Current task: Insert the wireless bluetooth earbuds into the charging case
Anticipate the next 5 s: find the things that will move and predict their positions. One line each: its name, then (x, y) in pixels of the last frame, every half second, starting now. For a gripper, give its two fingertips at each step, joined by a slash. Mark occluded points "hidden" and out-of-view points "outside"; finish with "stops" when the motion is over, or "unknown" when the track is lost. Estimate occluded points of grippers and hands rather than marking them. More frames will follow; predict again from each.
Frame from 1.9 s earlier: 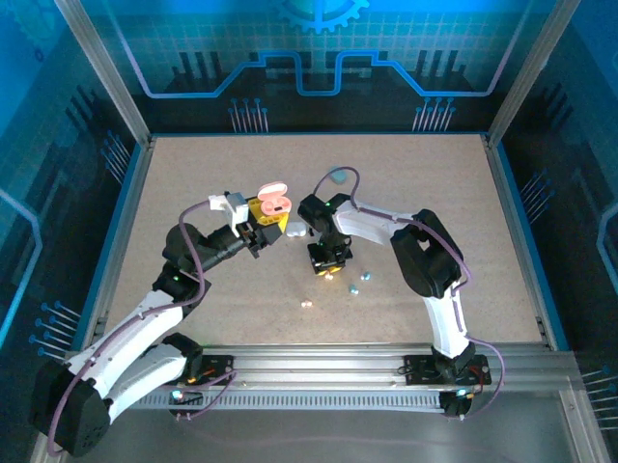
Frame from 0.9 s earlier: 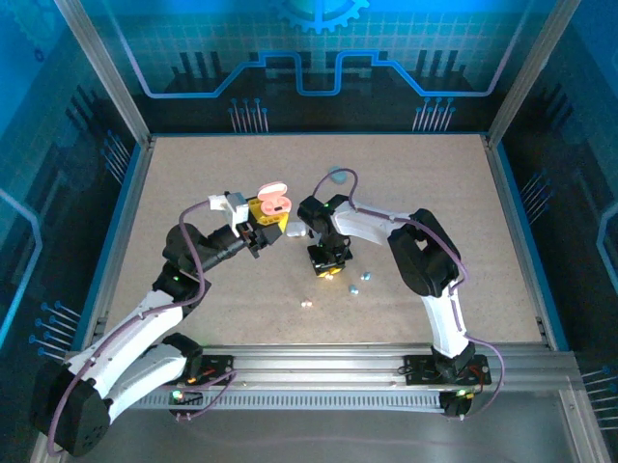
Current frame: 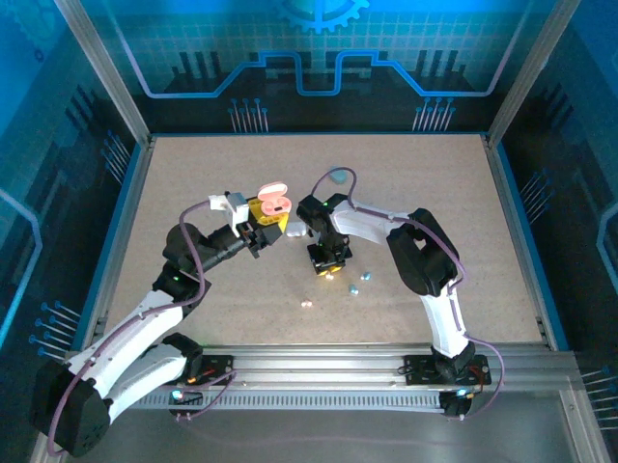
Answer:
pink earbud: (329, 276) (329, 276) (329, 276) (329, 275) (329, 275) (336, 269) (341, 272) (341, 272) (340, 269) (337, 254) (331, 235)
robot's right gripper: (323, 273)/(331, 271) (324, 273)/(331, 271) (324, 273)/(331, 271) (324, 274)/(331, 272) (325, 271)/(330, 270) (329, 258)/(334, 258) (336, 269)/(341, 268) (337, 271)/(344, 269) (337, 271)/(344, 269) (333, 261)/(338, 261) (322, 212)/(324, 214)

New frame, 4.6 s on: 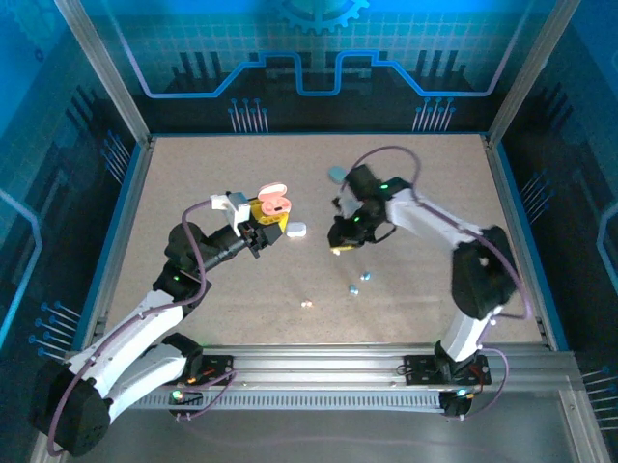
pink charging case: (275, 201) (281, 204) (288, 206) (292, 210) (295, 210) (302, 211) (308, 212) stops
pink earbud: (336, 251) (330, 231) (324, 212) (325, 212) (327, 212) (320, 213) (312, 213) stops
robot's left gripper: (277, 202)/(285, 212) (280, 203)/(288, 213) (289, 209)/(296, 219) (293, 212)/(300, 222) (296, 211)/(303, 223) (306, 214)/(312, 226) (311, 213)/(316, 226) stops
robot's right gripper: (332, 248)/(336, 248) (322, 211)/(323, 213) (322, 205)/(323, 209) (323, 203)/(324, 208) (325, 204)/(327, 208) (321, 209)/(323, 210) (317, 211)/(319, 212) (315, 213)/(318, 212) (314, 213)/(320, 212) (316, 213)/(321, 212) (317, 211)/(324, 209)

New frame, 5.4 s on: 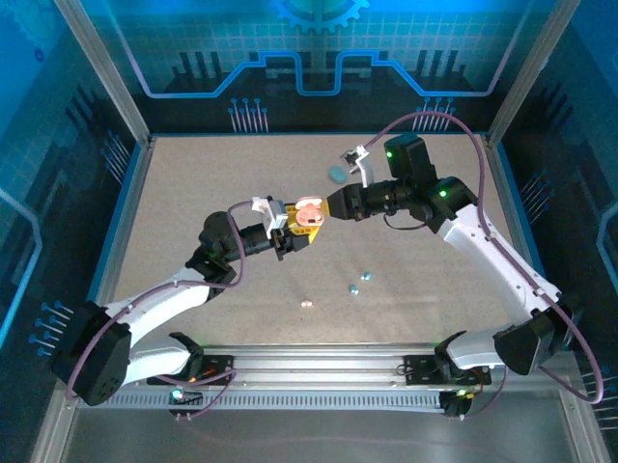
pink charging case: (309, 212) (309, 211) (297, 204) (283, 201) (275, 204) stops
pink earbud: (315, 216) (315, 215) (304, 208) (290, 205) (283, 207) stops
robot's left gripper: (312, 213)/(317, 226) (311, 213)/(317, 225) (304, 205)/(311, 217) (279, 199)/(288, 211) (278, 203)/(287, 215) stops
robot's right gripper: (323, 208)/(327, 207) (318, 211)/(321, 210) (337, 207)/(343, 205) (320, 269)/(329, 269) (299, 304)/(311, 304) (300, 310)/(313, 310) (297, 301)/(308, 300) stops

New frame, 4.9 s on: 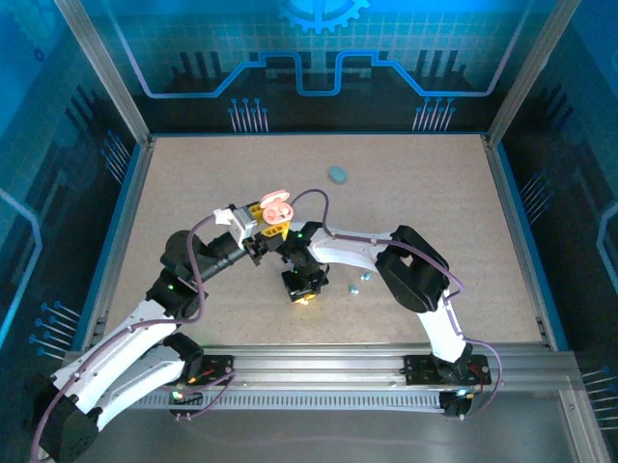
pink charging case: (277, 207) (277, 207) (277, 207) (277, 207) (277, 208) (277, 208) (278, 208) (293, 205) (320, 210) stops
pink earbud: (284, 210) (284, 210) (284, 210) (284, 210) (284, 211) (284, 211) (285, 210) (299, 208) (325, 213) stops
pink earbud: (304, 301) (304, 301) (304, 301) (304, 301) (305, 301) (305, 300) (324, 278) (348, 222) (322, 212) hidden hidden
robot's left gripper: (278, 207)/(287, 220) (278, 207)/(287, 220) (278, 207)/(287, 220) (278, 207)/(287, 220) (278, 207)/(287, 220) (278, 208)/(287, 221) (278, 207)/(287, 220) (293, 205)/(301, 217) (320, 211)/(327, 222) (325, 208)/(332, 220) (325, 208)/(332, 220)
robot's right gripper: (299, 299)/(305, 297) (298, 300)/(306, 297) (298, 299)/(305, 297) (299, 298)/(306, 296) (300, 298)/(306, 296) (300, 298)/(306, 296) (318, 281)/(323, 280) (344, 216)/(349, 217) (322, 206)/(325, 207) (313, 208)/(316, 209) (312, 208)/(316, 208)

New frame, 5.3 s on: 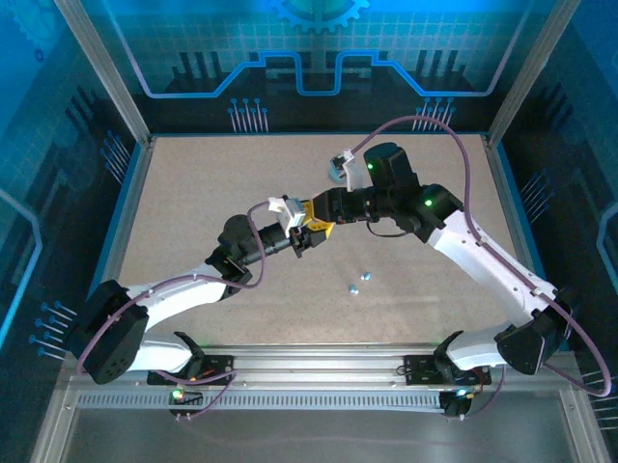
pink charging case: (323, 210) (323, 210) (324, 209) (324, 209) (326, 211) (328, 214) (328, 216) (328, 216) (329, 213) (328, 220) (311, 246)
pink earbud: (328, 213) (329, 213) (330, 212) (331, 212) (332, 214) (333, 216) (334, 217) (333, 216) (335, 213) (333, 219) (316, 244)
robot's left gripper: (325, 208)/(332, 220) (325, 208)/(332, 220) (325, 208)/(332, 220) (325, 208)/(332, 219) (328, 211)/(334, 224) (329, 213)/(334, 226) (330, 212)/(335, 225) (330, 211)/(336, 224) (328, 208)/(337, 227) (304, 204)/(321, 229) (277, 192)/(307, 215)
robot's right gripper: (311, 209)/(317, 208) (312, 209)/(319, 208) (313, 207)/(322, 206) (323, 201)/(331, 200) (348, 176)/(362, 177) (328, 192)/(341, 195) (331, 208)/(340, 213) (329, 215)/(333, 220) (331, 215)/(334, 218) (340, 208)/(344, 211) (312, 246)/(317, 250)

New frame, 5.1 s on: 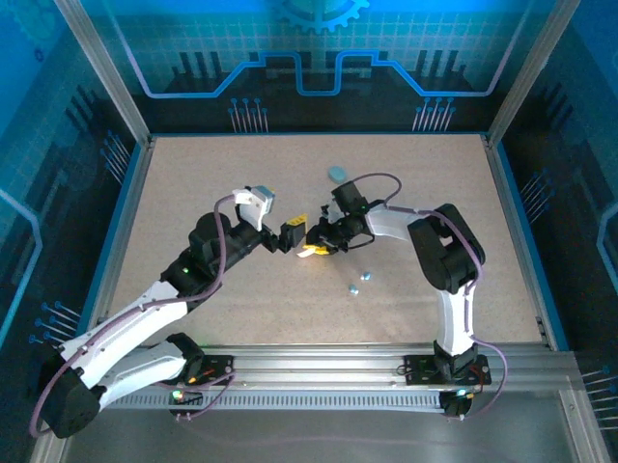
blue charging case: (337, 175) hidden hidden hidden hidden hidden hidden hidden (326, 194) (332, 198) (338, 203)
robot's left gripper: (273, 192)/(304, 214) (266, 196)/(297, 214) (265, 193)/(296, 209) (272, 197)/(301, 211) (280, 202)/(309, 212) (279, 202)/(307, 211) (279, 202)/(307, 211) (264, 193)/(293, 196) (283, 189)/(302, 190) (307, 194)/(322, 195) (317, 196)/(331, 198)
robot's right gripper: (306, 246)/(312, 250) (304, 246)/(315, 251) (317, 225)/(333, 228) (334, 179)/(351, 178) (330, 181)/(348, 174) (329, 182)/(344, 175) (334, 181)/(342, 177) (331, 192)/(340, 188) (326, 205)/(334, 196) (336, 217)/(344, 206) (338, 218)/(345, 207)

